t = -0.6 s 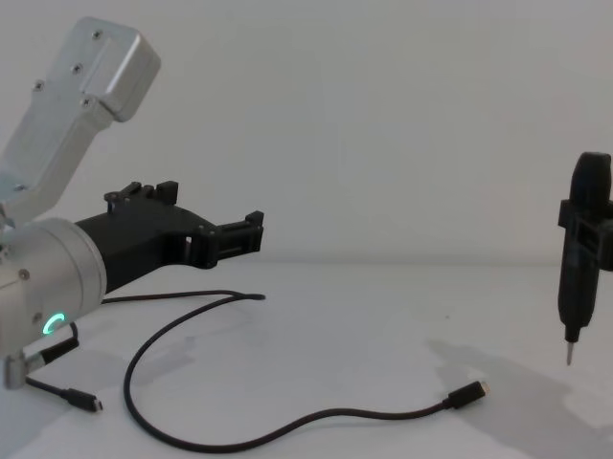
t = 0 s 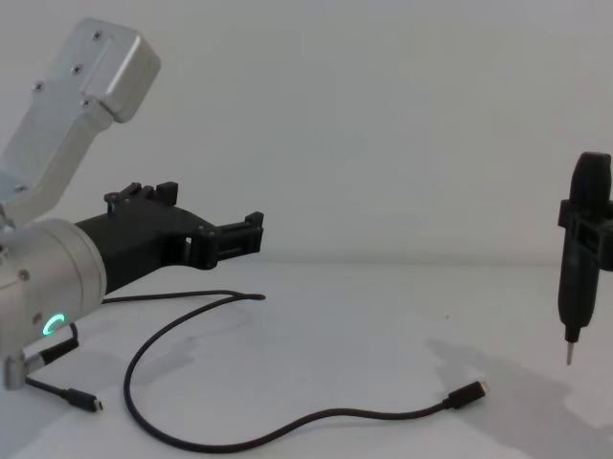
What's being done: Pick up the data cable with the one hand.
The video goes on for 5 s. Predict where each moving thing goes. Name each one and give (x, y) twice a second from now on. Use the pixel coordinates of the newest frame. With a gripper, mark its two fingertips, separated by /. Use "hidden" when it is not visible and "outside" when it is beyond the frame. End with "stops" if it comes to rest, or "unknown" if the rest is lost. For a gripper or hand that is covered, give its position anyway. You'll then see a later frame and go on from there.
left gripper: (256, 222)/(170, 191) (256, 222)/(170, 191) (256, 222)/(170, 191) (261, 223)/(175, 192) (277, 236)/(195, 201) (290, 274)/(221, 230) (295, 325)/(242, 273) (309, 365)/(264, 307) (327, 394)/(281, 333) (339, 416)/(293, 353) (348, 425)/(300, 362)

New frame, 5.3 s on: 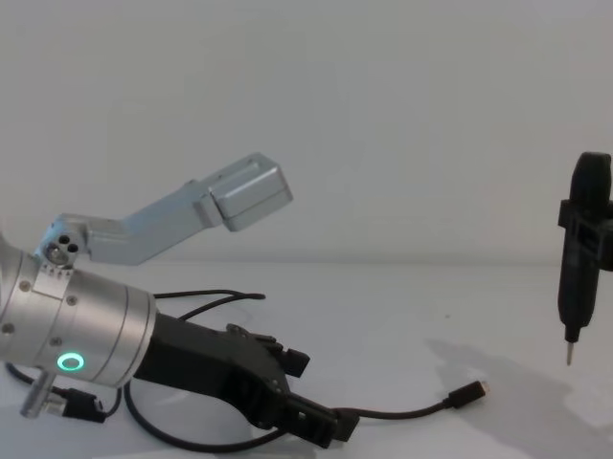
black data cable: (215, 375) (214, 374) (211, 372) (201, 365) (205, 346) (210, 326) (217, 304) (220, 297) stops
black tester pen: (582, 247) (582, 247) (582, 247) (582, 247) (585, 207) (587, 159) (584, 83) (573, 61) (557, 66) (551, 68) (552, 71)
left gripper: (351, 427)/(302, 364) (347, 421)/(308, 371) (342, 414)/(314, 378) (328, 398)/(321, 386) (337, 355)/(331, 345) (348, 312)/(343, 303) (364, 273)/(358, 263) (368, 260)/(362, 251) (370, 257)/(364, 247) stops
right gripper: (565, 214)/(584, 210) (565, 214)/(584, 210) (565, 214)/(584, 210) (565, 214)/(584, 210) (568, 175)/(587, 172) (571, 124)/(590, 123) (572, 41)/(590, 44) (563, 13)/(581, 19) (549, 22)/(567, 26) (542, 25)/(561, 30) (543, 29)/(561, 34)

